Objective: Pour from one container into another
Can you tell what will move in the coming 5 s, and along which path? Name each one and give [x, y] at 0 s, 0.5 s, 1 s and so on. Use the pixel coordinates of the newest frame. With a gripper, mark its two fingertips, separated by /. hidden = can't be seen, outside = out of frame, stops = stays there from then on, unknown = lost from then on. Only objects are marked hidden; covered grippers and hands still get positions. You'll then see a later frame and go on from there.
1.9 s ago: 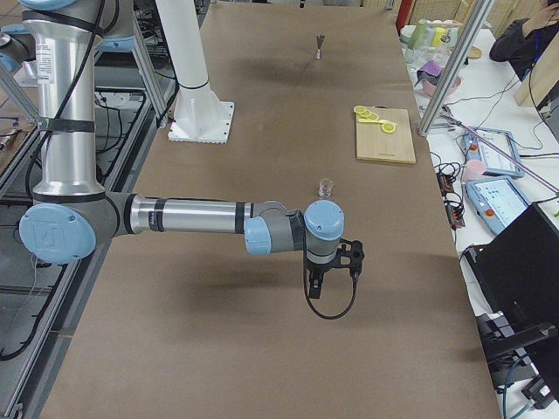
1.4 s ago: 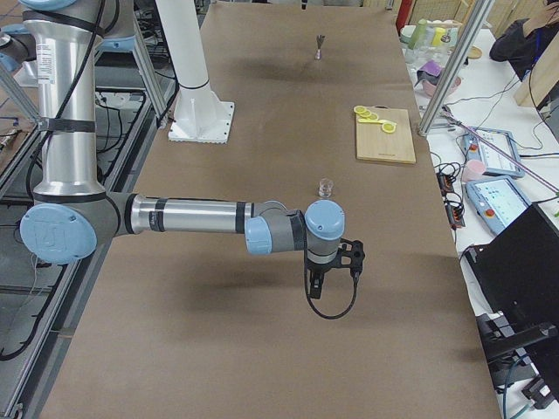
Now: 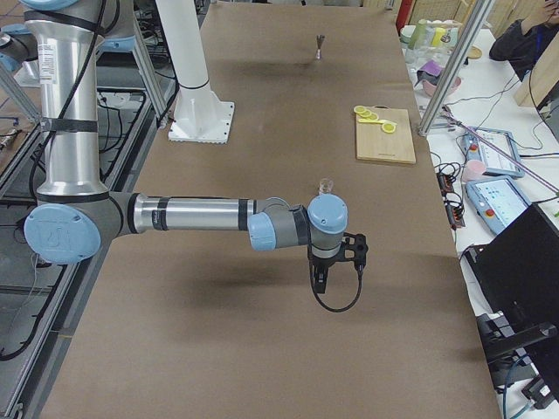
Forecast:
robot's left gripper: outside/[303, 7] [312, 5]/[300, 14] [310, 11]/[299, 22] [306, 14]/[295, 25] [302, 19]/[292, 28] [301, 19]/[291, 30] [297, 28]/[289, 37] [293, 35]/[288, 44] [293, 36]/[290, 46] [293, 36]/[291, 46] [294, 38]/[295, 47]
robot's right gripper: [321, 258]/[320, 287] [331, 240]/[335, 268] [335, 220]/[345, 245] [330, 194]/[346, 214] [327, 186]/[345, 205] [322, 184]/[341, 201] [316, 181]/[336, 197] [313, 180]/[333, 195] [306, 182]/[327, 193] [307, 192]/[330, 198] [315, 196]/[338, 200]

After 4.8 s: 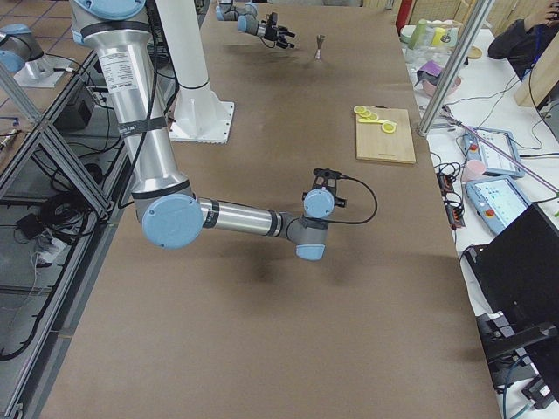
robot's left gripper: [294, 38]/[294, 48] [297, 35]/[298, 43] [299, 35]/[301, 43] [303, 38]/[306, 47] [309, 39]/[313, 48] [312, 41]/[317, 50] [316, 43]/[320, 51] [320, 45]/[323, 50] [322, 47]/[323, 48] [322, 47]/[324, 49] [326, 50]/[327, 53]
robot's right gripper: [314, 196]/[337, 200] [316, 195]/[339, 197] [316, 192]/[339, 195] [319, 191]/[341, 193] [319, 190]/[339, 192] [320, 189]/[337, 192] [320, 190]/[335, 192] [321, 190]/[333, 192] [322, 187]/[334, 190] [327, 183]/[339, 185] [332, 177]/[345, 179]

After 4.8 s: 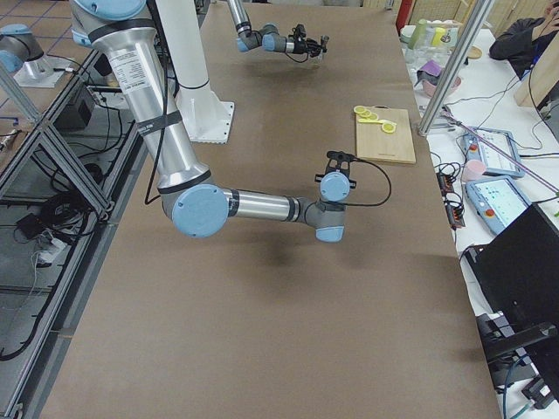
steel double jigger: [323, 47] [325, 53] [326, 59] [327, 65] [329, 73] [331, 81] [329, 86] [327, 90] [326, 93] hidden hidden
robot's left gripper: [325, 49]/[326, 51] [327, 53]/[327, 56] [329, 59]/[328, 61] [332, 68]/[331, 71] [334, 80]/[332, 83] [335, 86]/[333, 88] [334, 88]/[332, 91] [331, 93]/[328, 95] [331, 96]/[328, 98] [329, 97]/[326, 100] [324, 100]/[321, 103]
robot's right gripper: [330, 179]/[342, 181] [340, 169]/[354, 171] [342, 148]/[355, 150] [334, 127]/[347, 128] [332, 119]/[345, 119] [333, 121]/[347, 121] [339, 121]/[353, 121] [345, 107]/[359, 108] [347, 94]/[360, 95] [344, 90]/[358, 91] [335, 92]/[348, 91]

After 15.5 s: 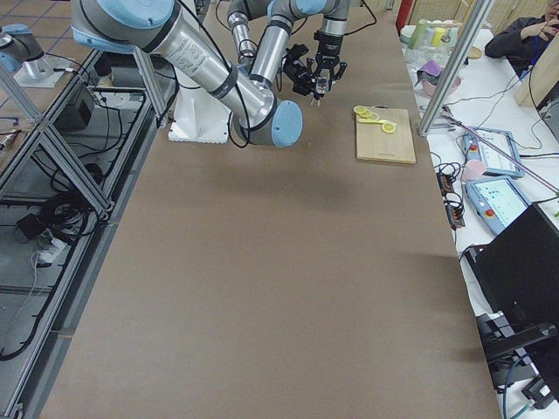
small clear glass cup: [322, 83] [322, 84] [323, 83] [325, 80] [332, 91] [339, 102] [343, 115] [345, 128] hidden hidden hidden
steel double jigger: [317, 93] [317, 93] [317, 93] [317, 93] hidden hidden hidden [319, 52] [319, 47] [319, 43] [319, 39]
robot's left gripper: [324, 96]/[320, 98] [324, 96]/[320, 98] [324, 96]/[320, 98] [324, 95]/[320, 98] [323, 93]/[320, 96] [324, 86]/[321, 88] [324, 71]/[321, 73] [323, 55]/[321, 57] [324, 47]/[322, 49] [324, 44]/[322, 46] [320, 44]/[319, 45]
robot's right gripper: [315, 91]/[327, 92] [316, 91]/[328, 92] [316, 91]/[328, 92] [317, 88]/[330, 88] [323, 97]/[336, 95] [333, 109]/[347, 107] [337, 121]/[350, 118] [337, 135]/[350, 132] [336, 149]/[349, 147] [332, 170]/[345, 168] [331, 186]/[344, 186]

